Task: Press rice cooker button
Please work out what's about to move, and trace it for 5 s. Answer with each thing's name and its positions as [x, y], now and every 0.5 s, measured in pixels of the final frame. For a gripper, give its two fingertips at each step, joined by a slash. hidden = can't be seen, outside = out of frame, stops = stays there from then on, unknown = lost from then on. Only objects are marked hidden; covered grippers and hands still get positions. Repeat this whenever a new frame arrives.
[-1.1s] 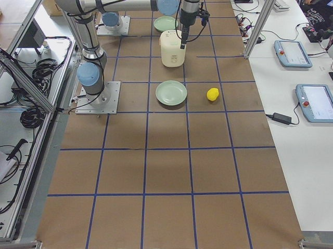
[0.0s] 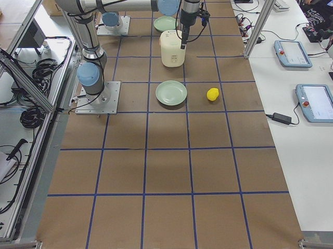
black robot gripper: [183, 49]/[183, 48] [183, 49]/[183, 48] [182, 45]/[182, 44] [181, 39]/[181, 38] [179, 39]/[179, 38] [178, 40]/[178, 39] stops

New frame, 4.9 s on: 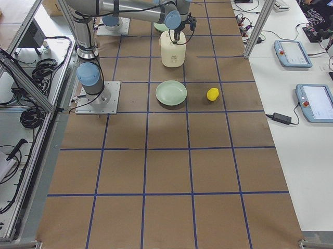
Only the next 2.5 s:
cream rice cooker lid: [173, 38] [172, 29] [172, 22] stops
black robot gripper: [175, 44]/[175, 43] [181, 38]/[181, 36] [185, 35]/[185, 34] [185, 40]/[185, 39] [186, 45]/[186, 44] [186, 48]/[186, 47]

